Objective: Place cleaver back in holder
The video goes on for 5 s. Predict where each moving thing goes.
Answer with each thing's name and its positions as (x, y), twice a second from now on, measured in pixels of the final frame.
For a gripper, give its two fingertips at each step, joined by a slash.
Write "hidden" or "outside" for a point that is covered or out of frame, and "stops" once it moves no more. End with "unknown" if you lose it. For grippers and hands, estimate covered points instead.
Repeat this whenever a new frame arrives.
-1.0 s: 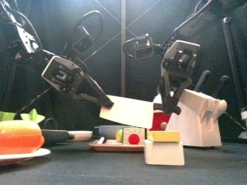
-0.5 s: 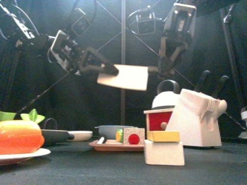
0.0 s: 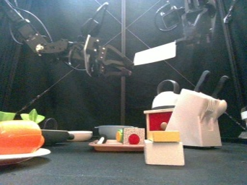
white cleaver with black handle: (159, 52) (194, 53) (214, 56) (222, 65) (225, 70) (226, 71) (223, 67) (219, 63) (218, 61) (218, 64) (219, 66)
left gripper: (134, 66)/(131, 74) (154, 85)/(148, 92) (165, 97)/(157, 103) (175, 108)/(167, 114) (175, 109)/(167, 115) stops
right gripper: (187, 44)/(190, 41) (221, 34)/(222, 29) (240, 29)/(238, 25) (246, 36)/(245, 32) (246, 41)/(246, 37) (246, 43)/(246, 38) (243, 37)/(242, 33) (239, 32)/(237, 29) (237, 30)/(234, 27) (237, 33)/(234, 30) (237, 35)/(234, 32)

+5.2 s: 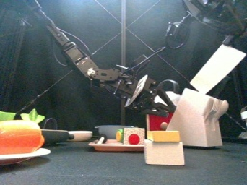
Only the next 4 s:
white cleaver with black handle: (219, 67) (218, 69) (216, 72) (214, 77) (209, 84) (203, 91) (199, 97) (195, 102) (193, 105)
left gripper: (176, 110)/(168, 116) (176, 110)/(168, 116) (176, 110)/(168, 116) (176, 110)/(168, 116) (177, 110)/(168, 116) (177, 110)/(169, 116) (171, 105)/(164, 111) (162, 95)/(155, 102) (156, 89)/(150, 97)
right gripper: (237, 36)/(234, 33) (236, 39)/(232, 36) (235, 41)/(231, 38) (232, 46)/(229, 43) (226, 53)/(223, 50) (216, 62)/(213, 58) (207, 66)/(208, 64) (199, 69)/(206, 67) (194, 70)/(205, 69)

